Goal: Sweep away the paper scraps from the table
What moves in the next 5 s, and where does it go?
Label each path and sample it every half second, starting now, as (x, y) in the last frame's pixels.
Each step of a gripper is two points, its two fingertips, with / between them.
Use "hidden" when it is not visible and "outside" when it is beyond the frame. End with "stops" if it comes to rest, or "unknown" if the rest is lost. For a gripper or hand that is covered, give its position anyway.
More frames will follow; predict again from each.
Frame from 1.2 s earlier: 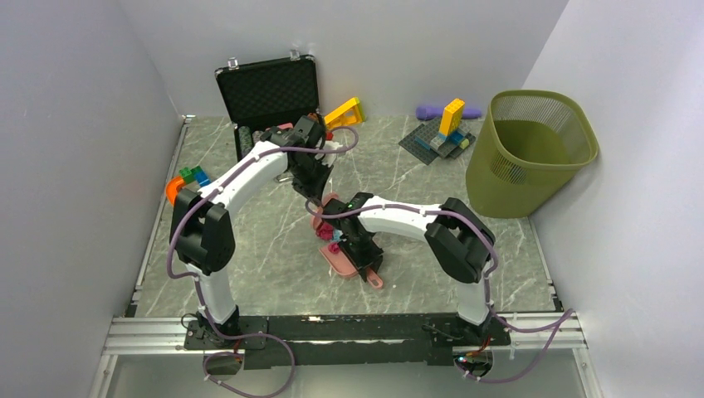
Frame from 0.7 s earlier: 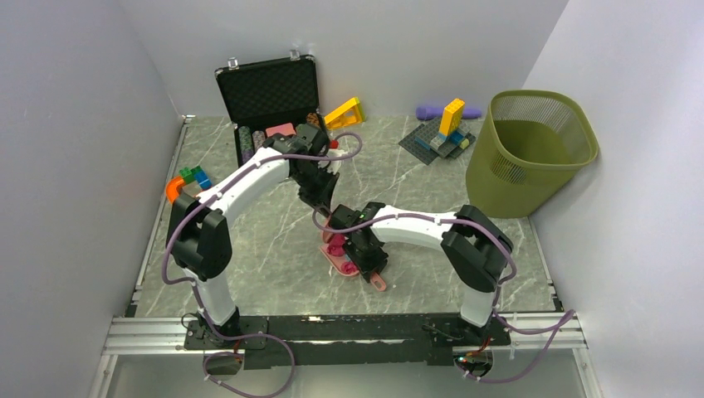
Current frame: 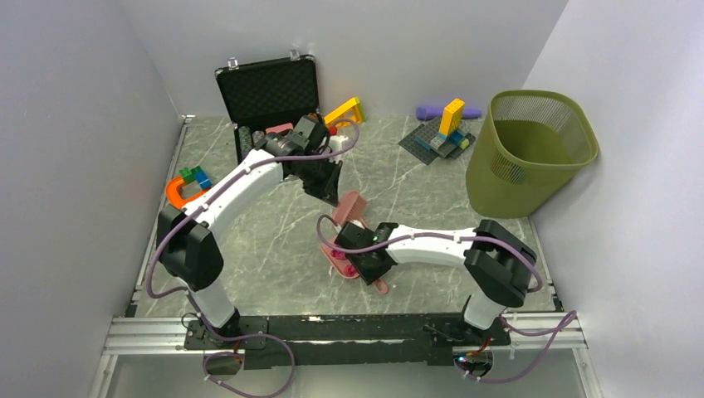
pink hand brush: (344, 203) (307, 187) (273, 181) (256, 187) (270, 191) (276, 191) (276, 191) (276, 191) (276, 192) (278, 193) (284, 195)
pink dustpan: (349, 256) (347, 250) (357, 217) (374, 167) (456, 92) (510, 102) (521, 91) (492, 79) (366, 111) (375, 159) (377, 174)
magenta paper scraps: (343, 261) (341, 256) (351, 221) (368, 166) (458, 95) hidden hidden hidden hidden hidden hidden
robot's left gripper: (336, 204)/(337, 204) (298, 185)/(299, 186) (255, 182)/(256, 182) (252, 193)/(253, 193) (265, 197)/(266, 197) (271, 197)/(272, 197) stops
robot's right gripper: (369, 280)/(375, 275) (366, 277)/(373, 272) (357, 259)/(364, 254) (378, 203)/(387, 202) (437, 125)/(444, 129) (485, 117)/(483, 124) (494, 106)/(489, 112) (463, 88)/(463, 94) (361, 158)/(369, 157) (383, 186)/(391, 185) (376, 197)/(404, 191)

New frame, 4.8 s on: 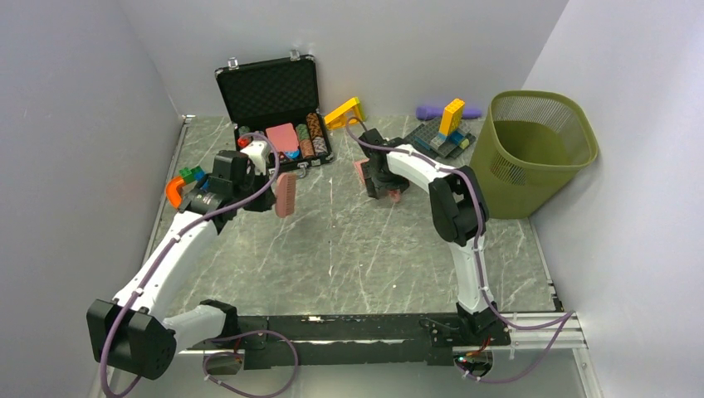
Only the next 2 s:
pink hand brush: (279, 195) (294, 197) (333, 215) stops
robot's left gripper: (274, 199)/(275, 199) (286, 200)/(287, 200) (293, 190)/(316, 188) (249, 189)/(280, 190) (246, 210)/(275, 208)
robot's right gripper: (378, 197)/(401, 192) (384, 181)/(415, 177) (397, 184)/(429, 183) (409, 177)/(442, 178) (411, 201)/(442, 202)

